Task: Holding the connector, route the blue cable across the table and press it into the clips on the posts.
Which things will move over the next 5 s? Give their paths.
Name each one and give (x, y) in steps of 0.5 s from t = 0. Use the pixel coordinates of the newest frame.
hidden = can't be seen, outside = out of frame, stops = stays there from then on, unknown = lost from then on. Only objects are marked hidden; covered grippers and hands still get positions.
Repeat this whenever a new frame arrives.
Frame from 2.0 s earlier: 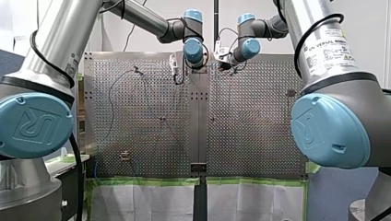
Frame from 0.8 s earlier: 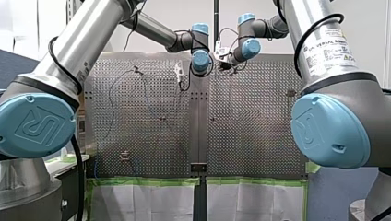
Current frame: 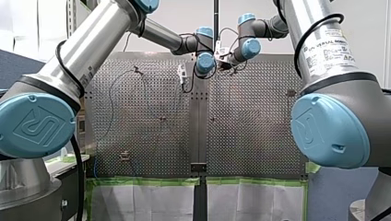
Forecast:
blue cable with connector: (144, 105) (144, 105) (144, 105) (144, 106) (145, 107) (149, 109) (154, 111) (158, 112) (160, 112) stops
robot's left gripper: (202, 72) (199, 72) (198, 70) (197, 71) (196, 80) (197, 89) (199, 113) (200, 122) (202, 132) (203, 124) (206, 120)
robot's right gripper: (221, 66) (221, 66) (221, 72) (221, 77) (224, 89) (227, 101) (232, 109) (234, 117) (235, 119) (236, 118) (240, 118)

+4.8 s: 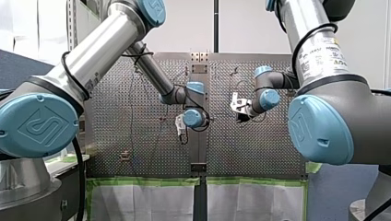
robot's left gripper: (205, 119) (205, 121) (208, 115) (209, 119) (209, 121) (202, 118) (201, 117) (201, 117) (202, 116) (211, 113) (221, 114)
robot's right gripper: (239, 118) (240, 119) (240, 118) (244, 117) (246, 117) (246, 117) (249, 113) (250, 112) (249, 113) (250, 115) (251, 116)

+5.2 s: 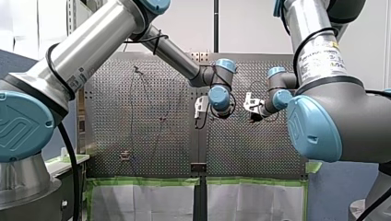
blue cable with connector: (167, 112) (167, 111) (167, 110) (167, 111) (167, 111) (167, 111) (168, 111) (168, 108) (169, 106) stops
robot's left gripper: (226, 111) (224, 116) (228, 107) (228, 109) (228, 117) (230, 117) (228, 113) (227, 94) (230, 86) (230, 78) (229, 73)
robot's right gripper: (252, 118) (251, 118) (251, 110) (250, 110) (250, 110) (250, 110) (251, 109) (250, 90) (250, 76) (250, 70) (249, 66)

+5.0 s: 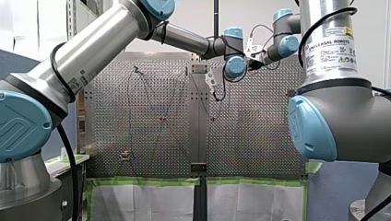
robot's left gripper: (229, 73) (224, 74) (222, 73) (223, 76) (226, 78) (230, 78) (232, 69) (224, 61) (217, 50) (216, 64) (216, 73)

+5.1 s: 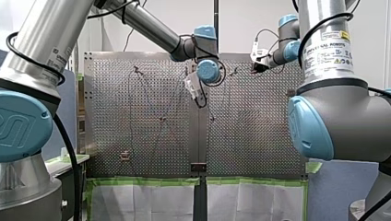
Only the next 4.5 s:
robot's left gripper: (215, 75) (212, 84) (208, 93) (203, 101) (197, 109) (190, 115) (182, 121) (178, 124) stops

